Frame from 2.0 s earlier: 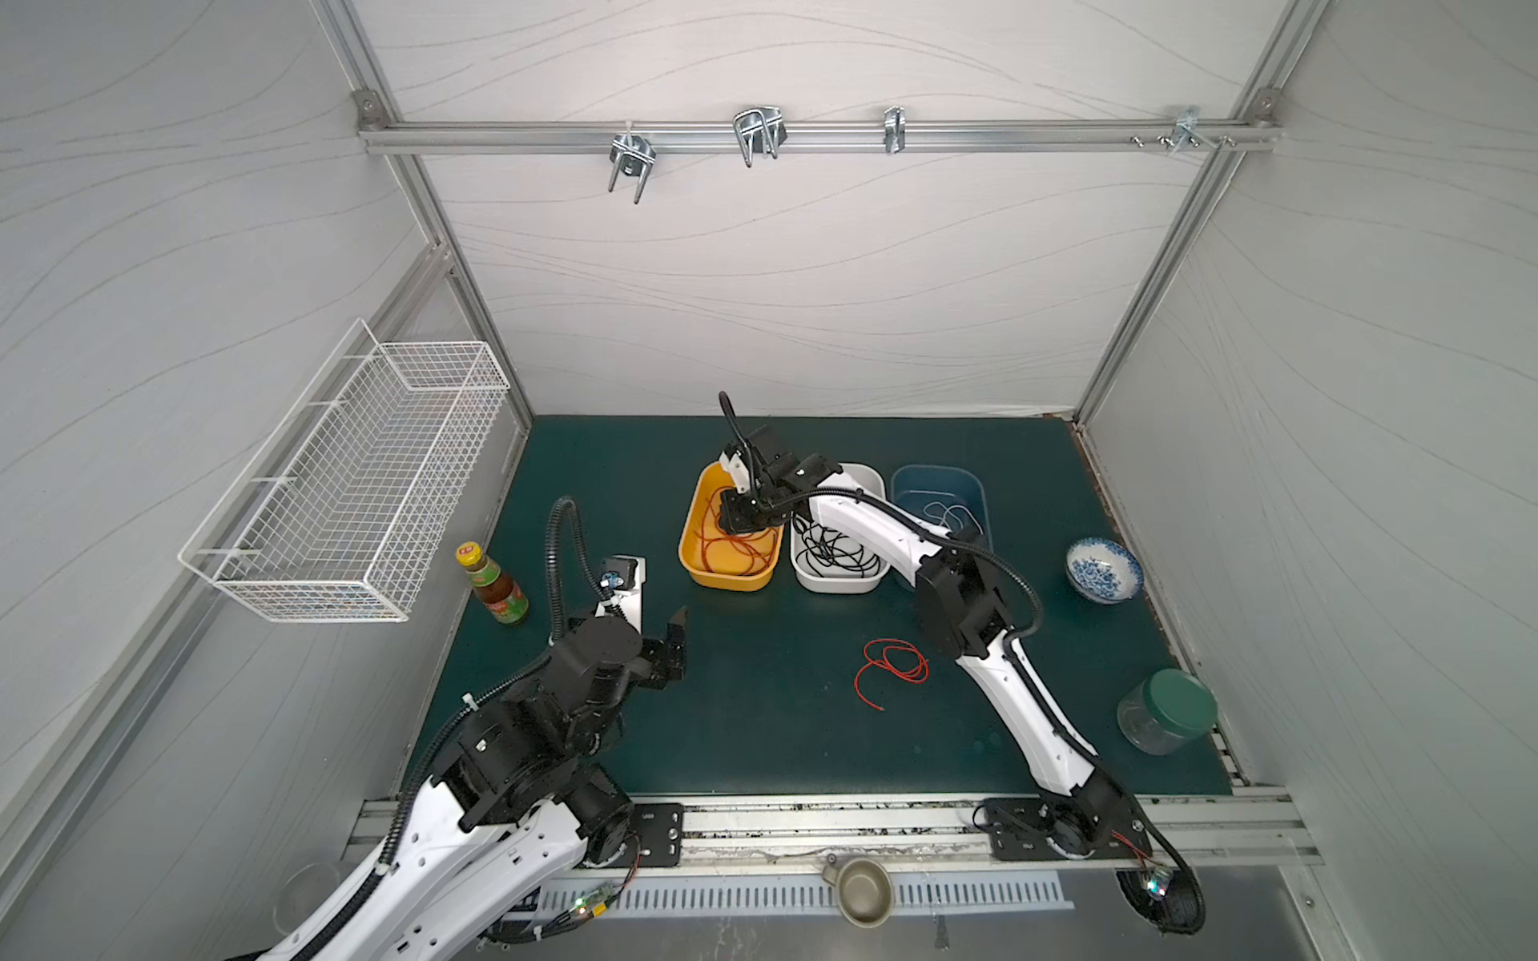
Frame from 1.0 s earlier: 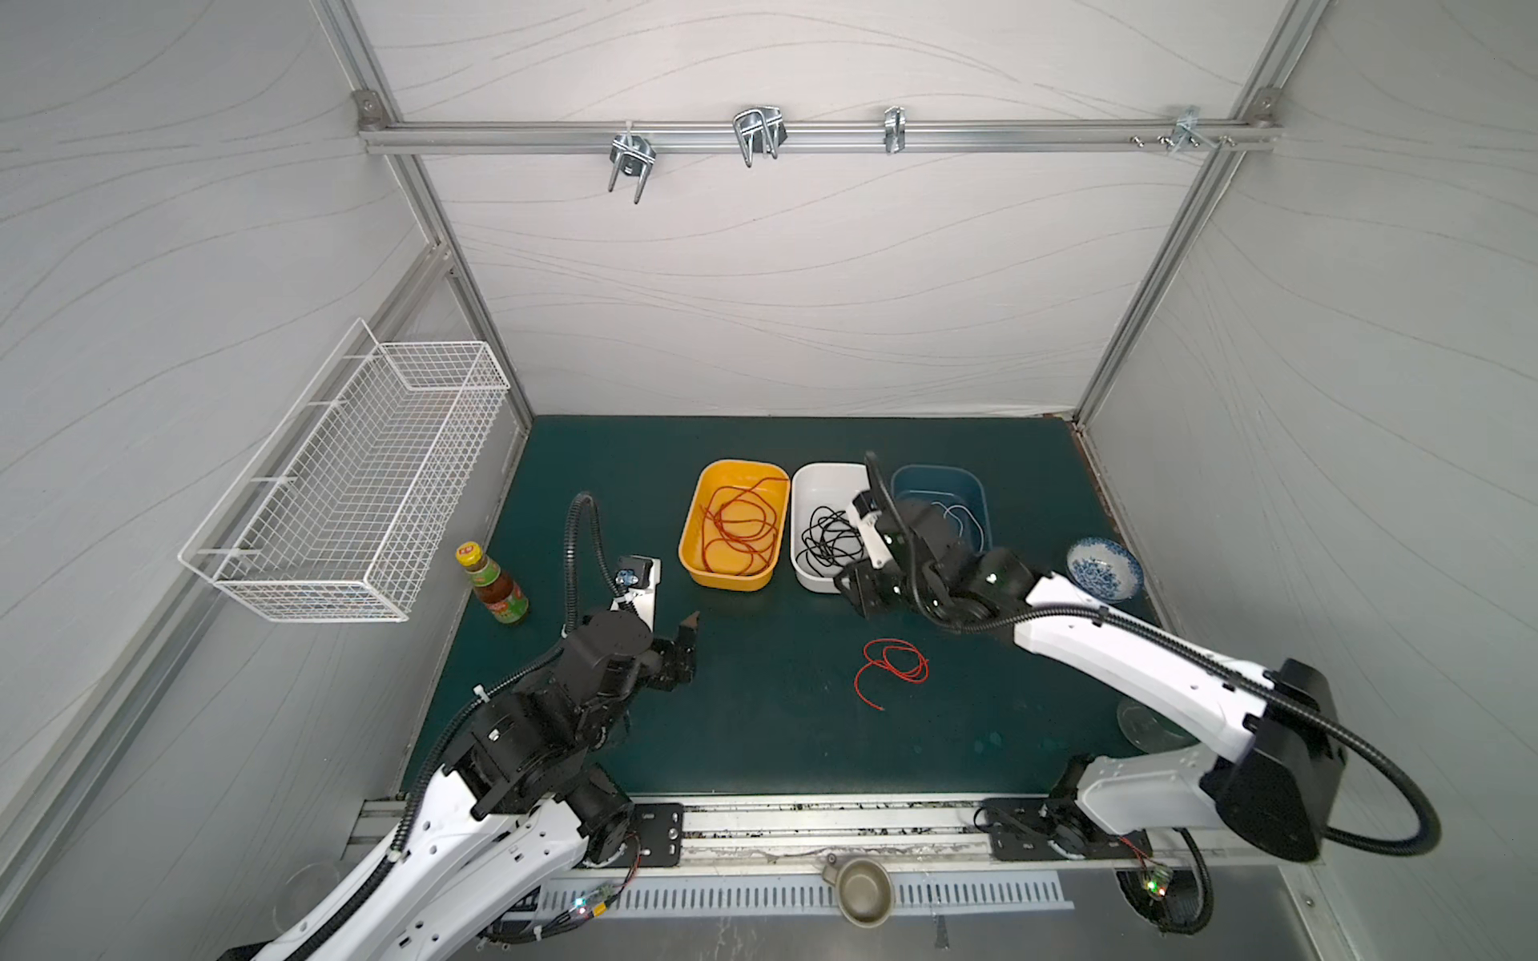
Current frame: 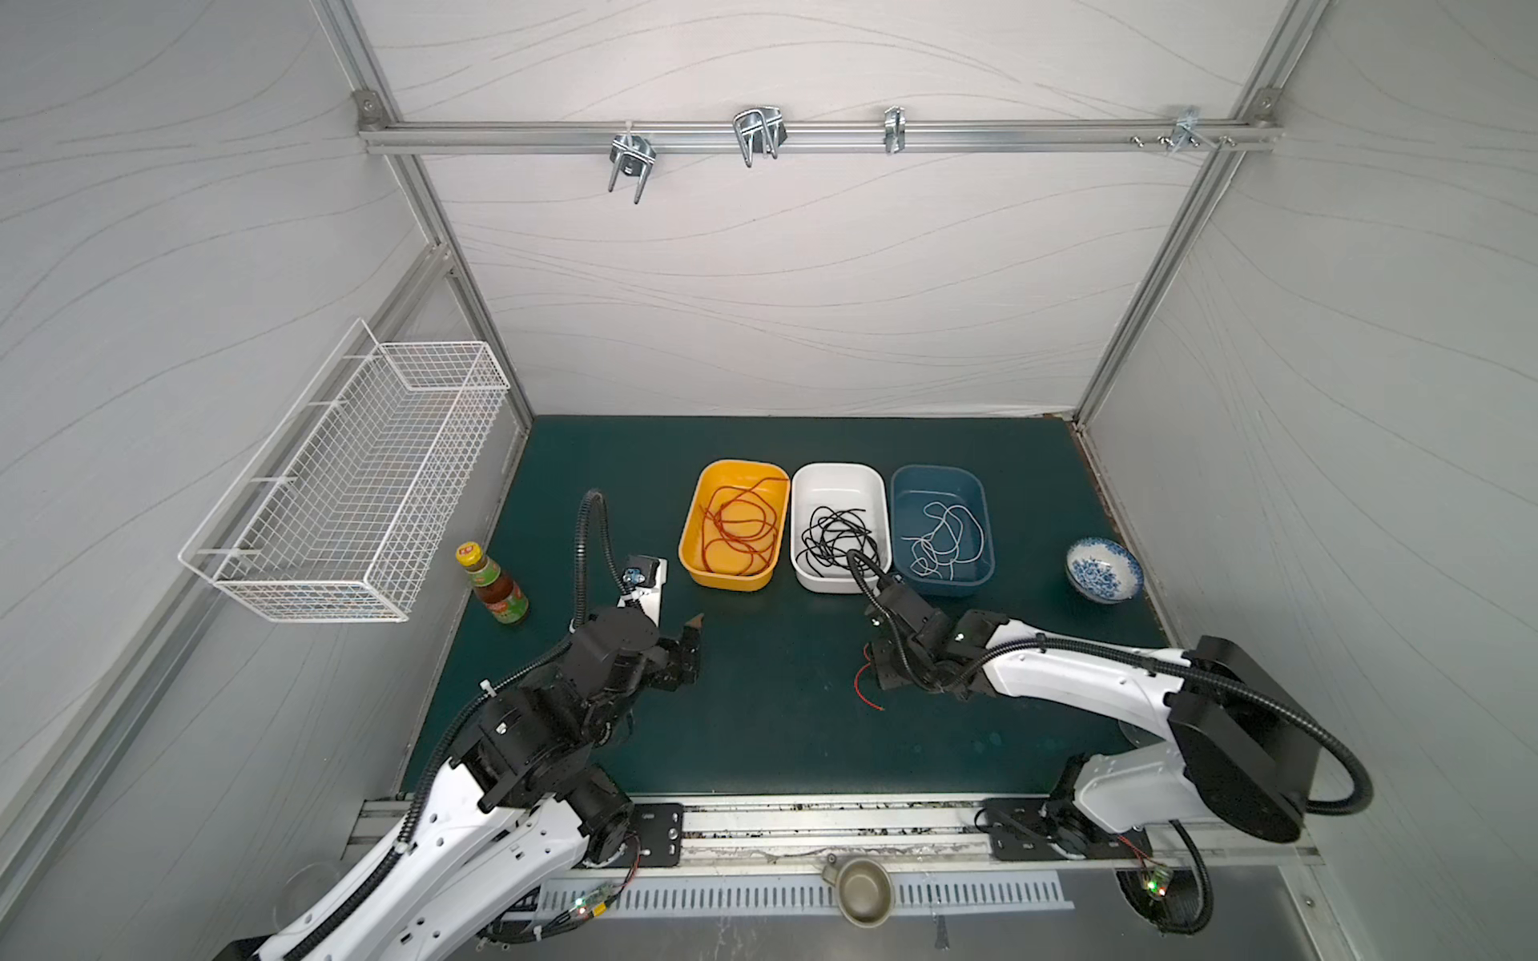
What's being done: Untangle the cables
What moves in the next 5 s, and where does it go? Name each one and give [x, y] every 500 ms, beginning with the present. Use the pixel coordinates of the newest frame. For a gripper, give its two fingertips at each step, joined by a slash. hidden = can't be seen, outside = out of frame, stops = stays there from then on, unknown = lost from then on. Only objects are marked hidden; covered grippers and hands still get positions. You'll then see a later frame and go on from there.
red cable: [892, 668] [884, 663] [858, 632] [816, 585] [769, 522] [742, 513] [735, 517] [733, 526] stops
left gripper: [704, 613]/[690, 627] [704, 613]/[690, 627] [729, 631]/[714, 644] [733, 641]/[717, 652] [696, 627]/[682, 640] [686, 622]/[671, 637] stops
right gripper: [875, 678]/[872, 656] [875, 670]/[872, 661] [863, 631]/[862, 622] [826, 573]/[825, 564] [773, 505]/[772, 496] [739, 491]/[737, 484] [732, 496]/[730, 488] [731, 507]/[728, 500] [734, 519]/[730, 506] [759, 526]/[753, 507] [817, 526]/[808, 503]

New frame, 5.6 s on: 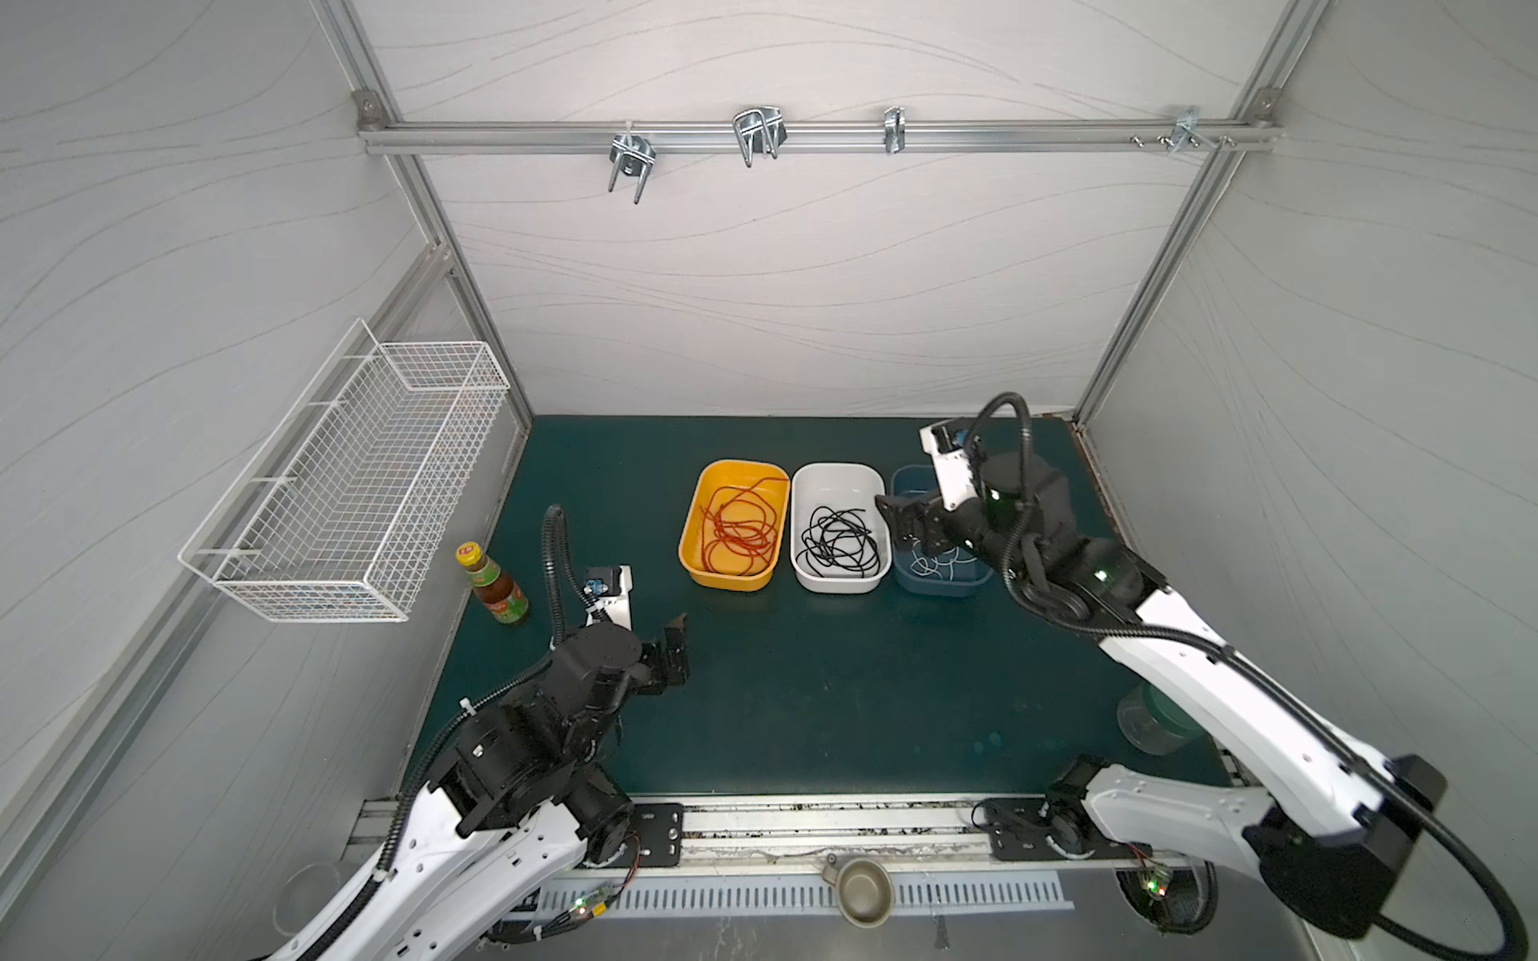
left gripper: [685, 610]/[670, 625] [667, 578]/[658, 597] [665, 562]/[611, 576] [664, 552]/[577, 563] stops
right gripper: [887, 526]/[875, 497] [977, 578]/[973, 541] [1003, 600]/[1006, 556] [1009, 608]/[1016, 559] [1009, 608]/[1016, 557] [1007, 608]/[1014, 557] [1011, 596]/[1029, 549] [1012, 576]/[1031, 540] [994, 564]/[1006, 534] [976, 567]/[980, 541] [958, 582]/[962, 555]

